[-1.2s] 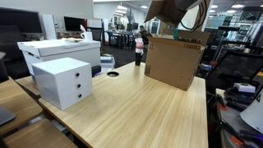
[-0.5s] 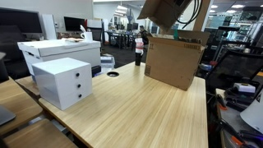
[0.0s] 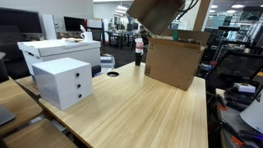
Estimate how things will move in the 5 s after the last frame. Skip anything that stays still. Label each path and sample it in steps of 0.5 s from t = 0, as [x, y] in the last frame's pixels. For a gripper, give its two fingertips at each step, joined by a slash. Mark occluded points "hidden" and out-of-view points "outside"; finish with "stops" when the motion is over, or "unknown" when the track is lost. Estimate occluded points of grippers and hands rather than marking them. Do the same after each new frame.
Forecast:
small cardboard box with hinged lid: [155, 12] [149, 17] [143, 22] [139, 28] [136, 40] [134, 61] [135, 72] [136, 84] [136, 92] [136, 94] [136, 95]
gripper: outside [170, 3]/[169, 4] [165, 10]/[164, 11] [164, 16]/[163, 17] [161, 29]/[160, 29] [161, 52]/[161, 53] [163, 70]/[163, 70] [163, 76]/[162, 77] [160, 78]/[160, 78] [166, 75]/[164, 79] [172, 67]/[172, 73]

